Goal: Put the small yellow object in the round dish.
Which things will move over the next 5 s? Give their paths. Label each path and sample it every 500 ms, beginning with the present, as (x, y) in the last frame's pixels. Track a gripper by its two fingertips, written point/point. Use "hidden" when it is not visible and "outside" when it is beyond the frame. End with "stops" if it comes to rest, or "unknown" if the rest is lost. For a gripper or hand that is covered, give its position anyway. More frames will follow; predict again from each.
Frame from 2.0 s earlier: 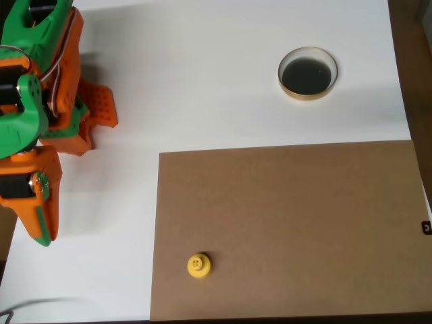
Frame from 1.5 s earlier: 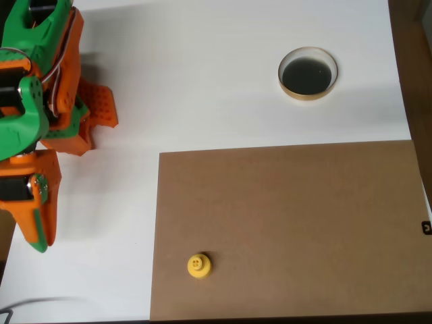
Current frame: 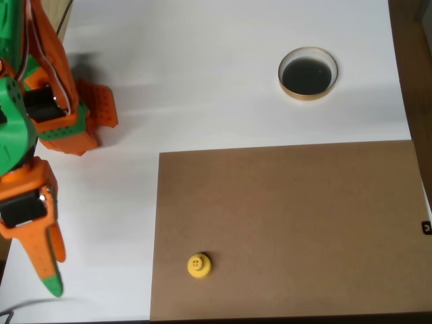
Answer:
gripper: (63, 266)/(61, 294) (93, 268)/(100, 302) (118, 274)/(133, 309) (153, 264)/(177, 297) (173, 258)/(200, 288) (186, 255)/(212, 283) (189, 254)/(213, 282) (189, 259)/(204, 277) (191, 259)/(201, 269) (197, 259)/(207, 270) (207, 243)/(219, 252)

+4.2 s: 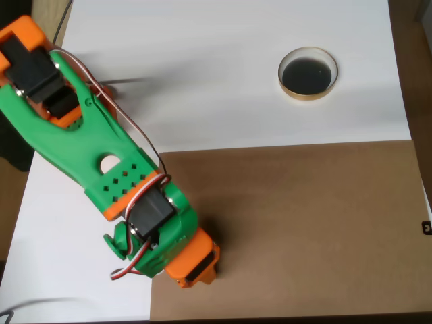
small yellow peg: hidden hidden hidden (253, 173) (275, 125) (294, 82) (303, 67) (311, 58) (307, 65) (305, 69) (305, 69)
gripper: (193, 260)/(203, 271) (198, 255)/(208, 265) (215, 228)/(228, 234) (243, 178)/(258, 179) (266, 131)/(281, 128) (286, 92)/(300, 87) (298, 78)/(311, 73) (303, 65)/(316, 60) (295, 73)/(308, 69) (294, 73)/(324, 61) (291, 92)/(324, 78)

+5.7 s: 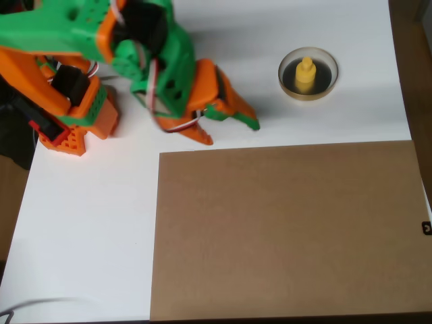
gripper: (214, 144)/(249, 134) (170, 197)/(199, 201) (98, 241)/(105, 259) (49, 257)/(33, 281) (45, 247)/(30, 263) (48, 247)/(48, 248) (41, 255)/(41, 255) (42, 255)/(42, 255) (40, 260)/(40, 260) stops

